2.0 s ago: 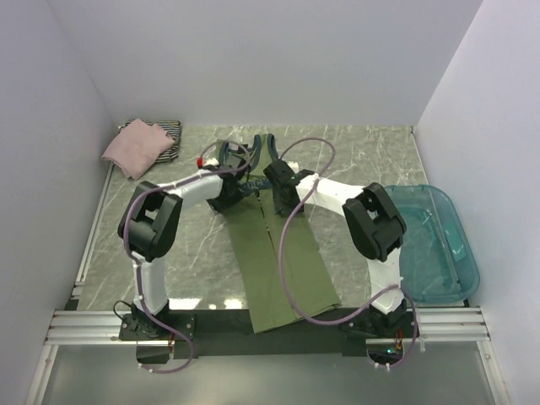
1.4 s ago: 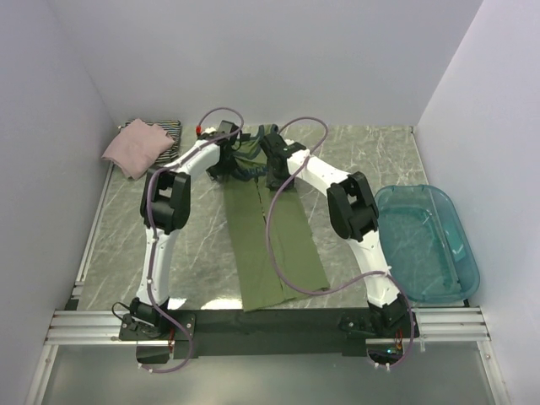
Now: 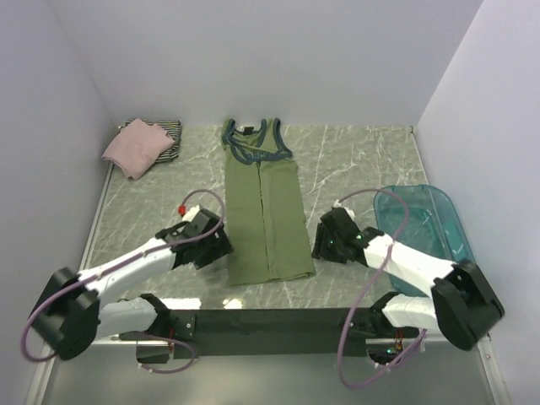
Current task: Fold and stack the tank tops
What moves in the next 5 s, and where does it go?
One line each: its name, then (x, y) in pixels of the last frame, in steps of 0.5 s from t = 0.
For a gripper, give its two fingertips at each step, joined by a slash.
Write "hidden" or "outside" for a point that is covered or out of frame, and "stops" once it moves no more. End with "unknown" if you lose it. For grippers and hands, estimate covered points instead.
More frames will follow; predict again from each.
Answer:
olive green tank top with navy trim: (264, 206) (264, 206) (264, 206) (264, 206) (265, 216) (265, 228) (265, 220) (265, 207) (264, 200) (263, 198) (262, 196)
robot's left gripper: (212, 260)/(231, 249) (217, 280)/(239, 266) (230, 286)/(246, 274) (237, 283)/(243, 279) (241, 293)/(241, 293) (239, 331)/(239, 331) (240, 270)/(240, 270) (233, 229)/(233, 229) (237, 203)/(237, 203) (234, 197)/(234, 197) (229, 192)/(236, 187)
robot's right gripper: (313, 254)/(327, 257) (301, 260)/(314, 264) (300, 268)/(312, 273) (298, 270)/(303, 272) (306, 282)/(306, 282) (311, 318)/(311, 318) (304, 266)/(304, 266) (293, 227)/(293, 227) (287, 202)/(287, 202) (290, 195)/(290, 195) (283, 185)/(289, 187)

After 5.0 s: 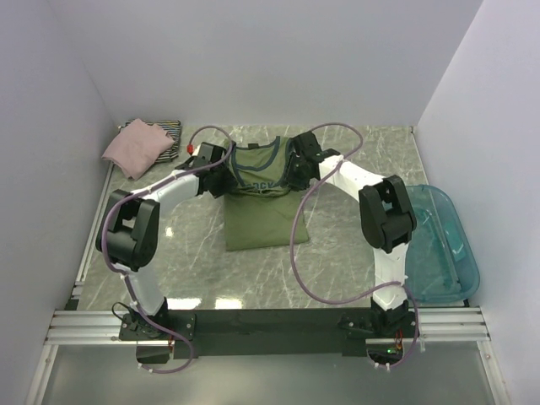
olive green tank top with navy trim: (262, 196) (262, 196) (262, 196) (262, 196) (262, 196) (262, 196) (262, 196) (262, 196) (263, 198) (264, 216) (266, 243)
robot's left gripper: (228, 191)/(237, 185) (226, 181)/(232, 176) (249, 197)/(249, 197) (238, 181)/(238, 180) (228, 184)/(236, 177) (215, 200)/(229, 190) (217, 256)/(233, 243) (226, 252)/(236, 241) (232, 246)/(232, 246) (231, 265)/(231, 265) (230, 295)/(230, 295)
robot's right gripper: (283, 185)/(290, 187) (290, 172)/(298, 175) (269, 191)/(271, 192) (279, 179)/(281, 180) (287, 175)/(290, 177) (297, 185)/(307, 190) (302, 235)/(314, 240) (295, 235)/(303, 239) (299, 239)/(299, 239) (293, 263)/(293, 263) (300, 285)/(300, 285)

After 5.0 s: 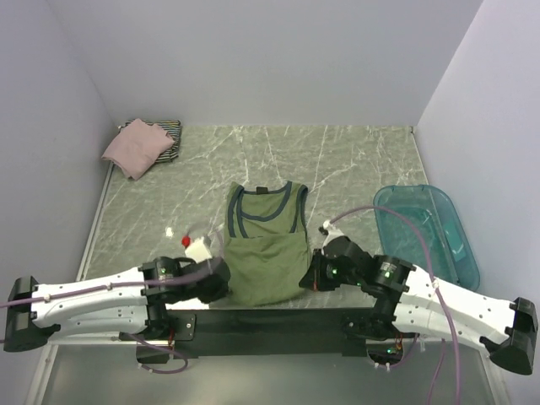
olive green tank top with navy trim: (267, 245) (266, 220) (262, 202) (262, 187) (264, 188) (264, 188) (265, 188) (268, 190) (267, 193) (265, 194) (262, 189)
robot's left gripper: (230, 291)/(230, 291) (227, 212)/(227, 212) (232, 168)/(232, 168) (236, 149)/(246, 141) (212, 142)/(226, 131) (220, 171)/(237, 165) (205, 185)/(221, 174) (241, 222)/(254, 201) (255, 225)/(262, 203) (252, 222)/(259, 202) (257, 209)/(257, 209)
robot's right gripper: (300, 283)/(300, 283) (296, 217)/(296, 217) (299, 182)/(299, 182) (298, 169)/(301, 170) (305, 158)/(316, 163) (286, 201)/(297, 204) (294, 202)/(304, 205) (294, 206)/(305, 209) (289, 213)/(299, 215) (286, 215)/(296, 218) (285, 215)/(295, 217)

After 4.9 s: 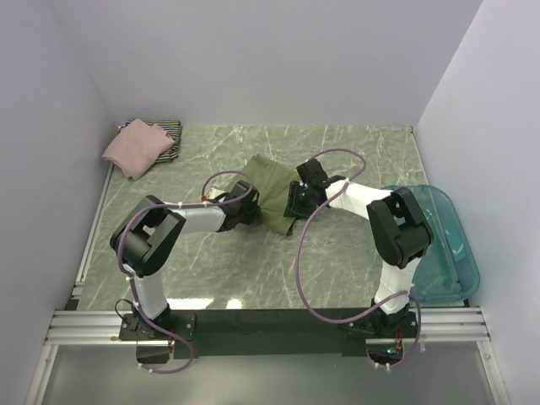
olive green tank top with navy trim: (266, 193) (246, 172) (215, 152) (195, 142) (180, 138) (164, 135) (157, 140) (155, 144) stops
robot's left gripper: (258, 210)/(258, 210) (222, 176)/(222, 176) (194, 133)/(194, 133) (175, 131)/(175, 131) (163, 124)/(163, 124) (149, 118)/(149, 118) (124, 134)/(130, 130) (107, 132)/(120, 120) (170, 138)/(185, 127) (232, 206)/(249, 204) (243, 213)/(260, 213)
robot's right gripper: (285, 215)/(295, 218) (282, 197)/(294, 200) (289, 211)/(301, 212) (291, 218)/(303, 219) (291, 218)/(303, 219) (291, 219)/(303, 220) (292, 221)/(304, 222) (294, 225)/(306, 226) (300, 218)/(313, 219) (313, 205)/(332, 207) (325, 208)/(346, 213)

